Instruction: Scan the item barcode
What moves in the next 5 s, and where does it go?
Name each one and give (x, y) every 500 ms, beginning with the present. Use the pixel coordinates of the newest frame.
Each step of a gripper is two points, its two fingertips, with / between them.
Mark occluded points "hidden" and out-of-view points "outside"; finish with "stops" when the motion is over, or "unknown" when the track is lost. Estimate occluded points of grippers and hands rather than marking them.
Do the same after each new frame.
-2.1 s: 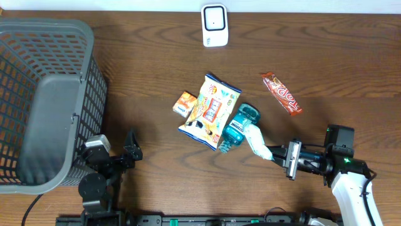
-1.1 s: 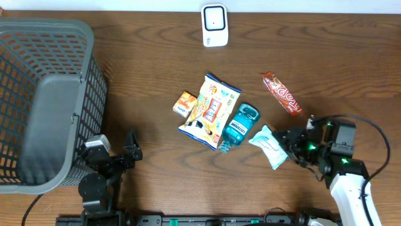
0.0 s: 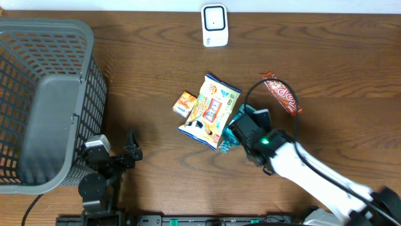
light teal wipes packet: hidden hidden (271, 144) (232, 151) (211, 146) (218, 143) (223, 131) (226, 103) (228, 75) hidden hidden
blue mouthwash bottle: (239, 127) (239, 127) (239, 127) (227, 124) stops
yellow snack bag: (211, 111) (211, 111) (211, 111) (203, 104) stops
small orange pack: (185, 104) (185, 104) (185, 104) (177, 94) stops
robot's right gripper: (257, 145)/(280, 140) (252, 146)/(269, 139) (269, 141)/(269, 141) (226, 145)/(226, 145) (204, 136)/(205, 137) (208, 134)/(208, 135) (213, 128)/(213, 128) (221, 105)/(221, 105) (238, 66)/(238, 66) (220, 22)/(220, 22) (214, 10)/(214, 10)

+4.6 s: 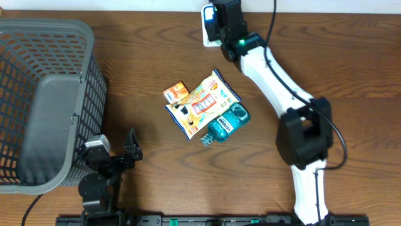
light teal wipes packet: hidden hidden (222, 9) (296, 11) (365, 77) (385, 101) (387, 98) hidden (387, 98) stops
robot's right gripper: (218, 13)/(218, 13) (213, 7)/(213, 7) (218, 10)/(218, 10) outside (374, 61)/(374, 61) (399, 83)/outside (385, 19)/outside (275, 44)/(308, 44) (256, 82)/(280, 75) (263, 85)/(279, 80) (274, 84)/(274, 84)

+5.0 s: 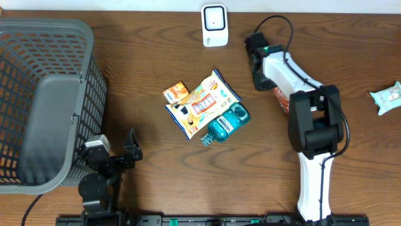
red candy bar: (280, 95) (251, 86) (232, 77) (225, 78) (227, 90) (223, 68) (218, 46) (215, 28) (217, 27) (220, 25) (221, 24)
robot's right gripper: (274, 84)/(274, 84) (233, 74)/(233, 74) (231, 63)/(231, 63) (224, 67)/(224, 67) (225, 74)/(225, 74) (237, 83)/(237, 83) (226, 57)/(226, 57) (215, 29)/(215, 29) (206, 8)/(206, 8) (201, 5)/(201, 5) (196, 11)/(196, 11)

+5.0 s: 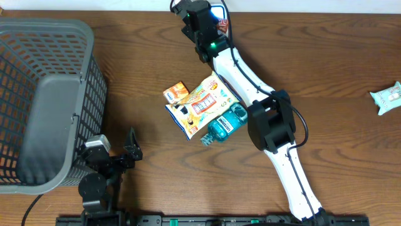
red candy bar: (221, 24) (237, 38) hidden (360, 84) (357, 94) stops
blue mouthwash bottle: (227, 124) (227, 124) (227, 124) (227, 124) (227, 124) (227, 124) (227, 124) (227, 124) (227, 124) (224, 121) (218, 126)
yellow snack bag: (203, 104) (203, 104) (203, 104) (203, 104) (203, 104) (203, 104) (203, 104) (203, 104) (203, 104) (200, 103) (196, 100)
robot's right gripper: (196, 11)/(196, 11) (225, 25)/(225, 25) (316, 25)/(316, 25) (374, 67)/(374, 67) (360, 54)/(389, 69) (304, 29)/(335, 48) (219, 101)/(246, 122) (200, 126)/(219, 143) (205, 135)/(215, 145) (204, 138)/(209, 142) (205, 143)/(209, 146)

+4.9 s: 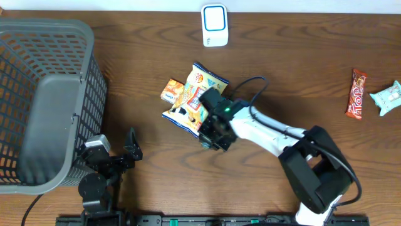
blue mouthwash bottle: (222, 124) (204, 133) (171, 174) (158, 190) stops
robot's right gripper: (203, 143)/(208, 146) (206, 138)/(210, 143) (208, 149)/(208, 149) (218, 138)/(226, 145) (223, 136)/(230, 142) (224, 147)/(224, 147) (235, 137)/(235, 137) (238, 116)/(266, 122) (218, 103)/(250, 95) (197, 131)/(216, 110) (181, 155)/(196, 134)

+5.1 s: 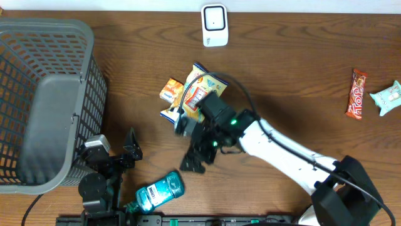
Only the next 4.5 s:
blue mouthwash bottle: (157, 192) (157, 192) (157, 192) (157, 192) (157, 192) (157, 192) (158, 193) (166, 191) (182, 187) (199, 182)
robot's right gripper: (181, 171)/(191, 147) (176, 187)/(176, 157) (174, 196)/(170, 165) (164, 178)/(164, 178) (167, 188)/(167, 188) (168, 185)/(168, 185) (169, 187)/(169, 187) (180, 181)/(180, 181) (223, 155)/(223, 155) (202, 155)/(225, 137)

